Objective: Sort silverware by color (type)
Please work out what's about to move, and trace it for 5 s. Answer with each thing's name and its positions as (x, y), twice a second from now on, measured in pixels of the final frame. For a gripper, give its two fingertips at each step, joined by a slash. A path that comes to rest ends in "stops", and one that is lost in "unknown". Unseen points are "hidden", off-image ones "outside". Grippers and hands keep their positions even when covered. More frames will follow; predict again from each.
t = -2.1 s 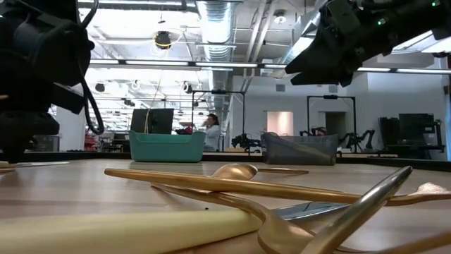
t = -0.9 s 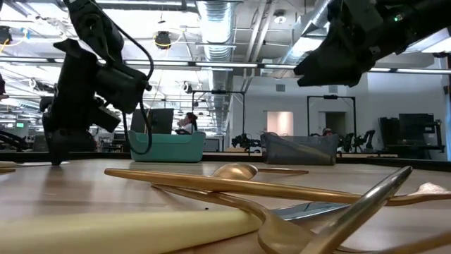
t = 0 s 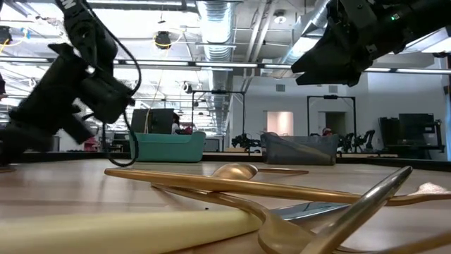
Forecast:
robot's left gripper: outside (14, 167)/(13, 168) (67, 151)/(67, 151) (29, 138)/(28, 138) (79, 145)/(79, 145) (91, 139)/(91, 139) (111, 112)/(111, 112) (105, 96)/(104, 96) (38, 116)/(33, 118) outside outside
robot's right gripper: (292, 70)/(297, 82) (292, 70)/(297, 82) (295, 62)/(298, 78) (294, 50)/(297, 67) (291, 52)/(295, 70) (288, 51)/(293, 69) (289, 50)/(293, 68) (281, 39)/(285, 58) (274, 75)/(281, 84) (280, 119)/(286, 121) (279, 117)/(285, 119)

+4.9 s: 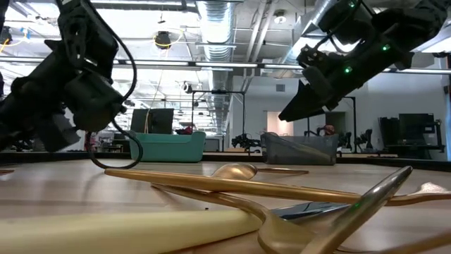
robot's left gripper: outside (120, 125)/(117, 127) (63, 122)/(59, 123) outside outside outside outside (52, 165)/(52, 165) (30, 163)/(30, 163) (20, 160)/(20, 160) (22, 156)/(22, 156)

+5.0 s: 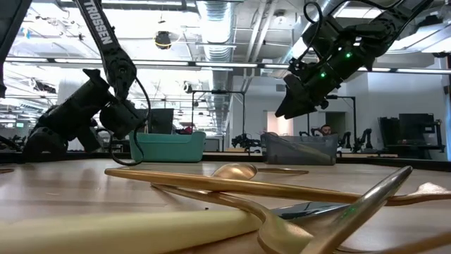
cream-handled knife: (7, 165) (7, 165) (36, 165) (65, 165) (90, 165) (94, 167) (94, 168) (99, 168) (120, 168) (142, 168) (156, 168)
gold utensil: (6, 171) (6, 171) (9, 171) (13, 171) stops
robot's left gripper: (22, 156)/(22, 156) (15, 165)/(15, 165) (116, 152)/(116, 152) (126, 130)/(126, 130) (108, 169)/(108, 171) (127, 169)/(127, 171) (188, 133)/(188, 133) (108, 139)/(117, 144) (66, 151)/(88, 156) (108, 167)/(128, 167) (181, 141)/(191, 137)
robot's right gripper: (276, 115)/(285, 117) (281, 122)/(290, 123) (278, 119)/(287, 121) (274, 116)/(282, 119) (306, 102)/(308, 107) (310, 78)/(313, 87) (317, 71)/(318, 83) (316, 83)/(318, 91) (320, 99)/(322, 104) (313, 92)/(317, 99) (308, 84)/(311, 93)

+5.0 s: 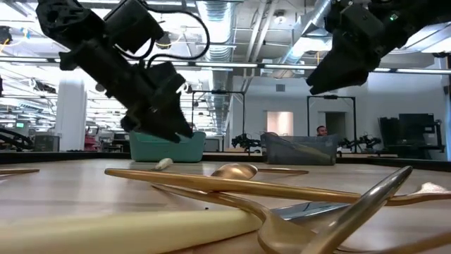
cream-handled knife: (156, 168) (150, 169) (148, 169) (129, 168) (127, 167) (136, 167) (146, 166) (178, 157) (225, 144) (272, 130) (302, 140)
robot's left gripper: (181, 141)/(191, 137) (174, 145)/(182, 143) (158, 158)/(164, 158) (125, 159)/(129, 161) (132, 102)/(137, 99) (134, 99)/(138, 97) (133, 100)/(138, 96) (131, 101)/(136, 97) (126, 92)/(131, 87) (146, 133)/(152, 134) (180, 145)/(185, 144)
robot's right gripper: (308, 84)/(311, 93) (301, 80)/(307, 92) (249, 98)/(251, 104) (190, 131)/(190, 128) (172, 155)/(172, 150) (157, 159)/(158, 156) (183, 186)/(185, 184) (211, 155)/(211, 156) (255, 136)/(256, 137) (285, 120)/(286, 119) (303, 141)/(304, 139)

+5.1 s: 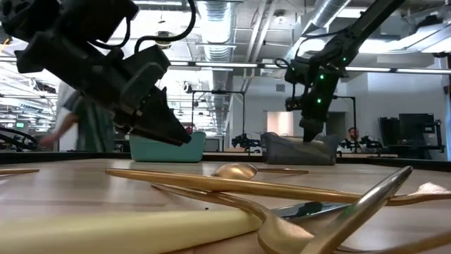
robot's left gripper: (182, 143)/(188, 142) (148, 137)/(154, 131) (69, 153)/(77, 147) (9, 159)/(15, 163) outside (146, 80)/(155, 79) (108, 147)/(108, 155) (102, 150)/(106, 155) (105, 135)/(114, 137) (137, 131)/(144, 131) (184, 108)/(189, 101)
robot's right gripper: (305, 144)/(306, 142) (293, 131)/(299, 127) (280, 110)/(285, 110) (289, 119)/(292, 121) (291, 105)/(291, 108) (256, 78)/(263, 84) (252, 105)/(258, 105) (261, 118)/(266, 115) (268, 137)/(273, 134) (260, 134)/(263, 134) (263, 136)/(263, 134)

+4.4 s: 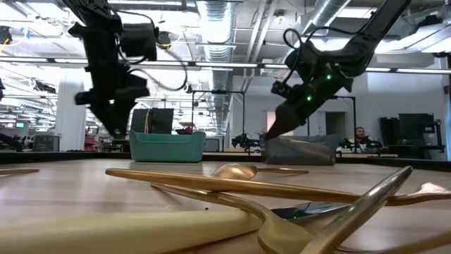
cream-handled knife: (304, 149) (310, 149) (316, 150) stops
gold spoon: (271, 171) (271, 171) (271, 171) (271, 171) (271, 171) (271, 171) (266, 147) (260, 118) (254, 88) (249, 98) (245, 107)
gray translucent bin: (300, 149) (306, 149) (312, 149) stops
robot's left gripper: (116, 136)/(124, 137) (184, 109)/(189, 102) (181, 108)/(186, 102) (174, 114)/(179, 112) (174, 108)/(181, 105) (165, 69)/(168, 56) (183, 94)/(188, 85) (202, 110)/(208, 110) (219, 72)/(222, 70) (230, 96)/(230, 97) (230, 89)/(229, 95)
robot's right gripper: (265, 138)/(270, 136) (262, 141)/(261, 141) (283, 134)/(289, 131) (276, 129)/(283, 127) (257, 80)/(255, 89) (263, 121)/(251, 128) (276, 180)/(270, 178) (249, 140)/(250, 140) (252, 90)/(253, 90) (237, 107)/(237, 107) (236, 105)/(236, 105)

